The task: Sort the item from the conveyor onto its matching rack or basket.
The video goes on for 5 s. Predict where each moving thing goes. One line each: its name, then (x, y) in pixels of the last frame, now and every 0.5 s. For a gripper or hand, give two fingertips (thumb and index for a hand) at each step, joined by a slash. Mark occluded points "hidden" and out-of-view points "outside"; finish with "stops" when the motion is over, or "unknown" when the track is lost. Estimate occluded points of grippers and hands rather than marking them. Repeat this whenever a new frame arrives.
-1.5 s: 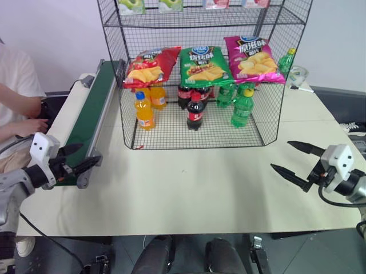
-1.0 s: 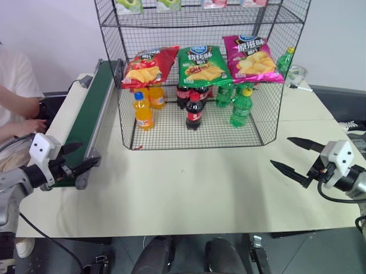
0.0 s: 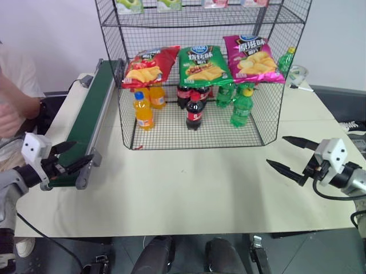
red chip bag: (150, 67) (112, 61) (75, 55) (87, 52) (104, 64) (97, 73) (93, 84) (88, 96) (81, 110) (74, 127) (65, 142)
left gripper: (77, 142)/(94, 155) (78, 143)/(95, 156) (79, 144)/(96, 157) (79, 146)/(97, 159) (68, 142)/(90, 159) (49, 140)/(73, 162) (38, 155)/(60, 174) (35, 176)/(55, 193) (38, 177)/(58, 194) (38, 175)/(59, 191) (40, 174)/(58, 189)
right gripper: (282, 137)/(266, 160) (277, 136)/(262, 160) (273, 136)/(258, 159) (262, 133)/(248, 157) (244, 140)/(232, 164) (219, 144)/(215, 172) (211, 144)/(208, 171) (212, 142)/(208, 168) stops
human hand: (13, 106)/(19, 116) (21, 83)/(29, 90) (28, 61)/(39, 65) (74, 49)/(81, 55) (97, 70)/(101, 75) (45, 94)/(45, 102) (45, 116)/(46, 120) (45, 116)/(47, 121) (44, 117)/(46, 122) (44, 117)/(45, 122) outside

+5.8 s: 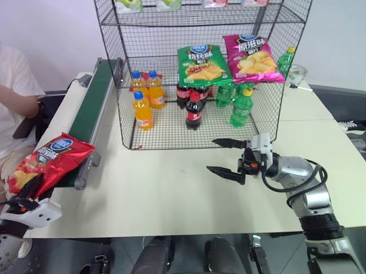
red chip bag: (49, 164) (70, 138) (96, 106) (121, 74) (128, 59) (136, 44) (141, 61) (156, 70) (159, 72) (159, 74) (158, 75)
left gripper: (43, 173)/(54, 184) (62, 145)/(66, 150) (80, 106)/(84, 111) (103, 71)/(107, 77) (111, 51)/(116, 57) (120, 31)/(125, 38) (136, 63)/(140, 65) (149, 70)/(156, 79) (150, 73)/(161, 86) (149, 77)/(165, 93) (146, 80)/(163, 99)
right gripper: (212, 140)/(206, 167) (225, 131)/(215, 155) (241, 120)/(226, 142) (251, 114)/(232, 133) (249, 113)/(229, 133) (246, 112)/(226, 132) (246, 113)/(226, 134) (245, 114)/(226, 134) (244, 115)/(225, 135) (243, 116)/(224, 136) (242, 117)/(224, 137)

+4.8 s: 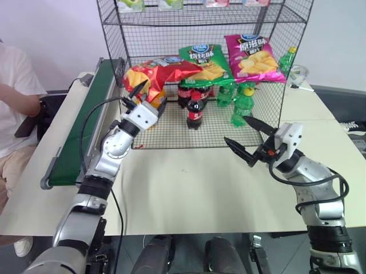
red chip bag: (158, 75) (158, 76) (159, 76) (157, 75) (150, 70) (152, 68) (154, 63) (155, 61) (157, 60) (162, 62) (163, 63)
left gripper: (148, 79)/(167, 98) (139, 78)/(153, 98) (131, 74)/(142, 96) (137, 71)/(144, 90) (132, 68)/(134, 74) (137, 70)/(139, 75) (142, 64)/(144, 68) (144, 66)/(146, 68) (147, 65)/(150, 69) (153, 55)/(161, 69) (153, 62)/(167, 79)
right gripper: (242, 116)/(224, 137) (242, 118)/(223, 138) (241, 119)/(223, 139) (241, 119)/(223, 139) (241, 118)/(223, 138) (240, 117)/(222, 138) (238, 116)/(221, 138) (247, 108)/(227, 128) (254, 102)/(231, 122) (252, 105)/(230, 124) (250, 107)/(229, 127)

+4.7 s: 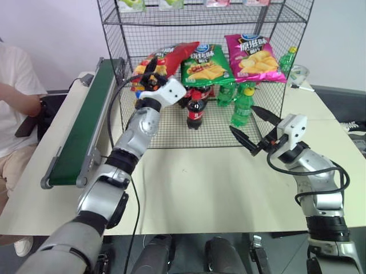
red chip bag: (163, 63) (163, 62) (163, 62) (161, 62) (161, 62) (162, 62) (159, 62) (153, 64) (162, 62) (154, 55) (151, 57)
left gripper: (157, 56)/(166, 74) (150, 66)/(168, 82) (147, 79)/(170, 94) (138, 82)/(161, 95) (137, 74)/(156, 90) (138, 64)/(152, 83) (137, 68)/(144, 77) (135, 74)/(137, 76) (145, 73)/(147, 76) (131, 69)/(134, 72) (131, 68)/(134, 70)

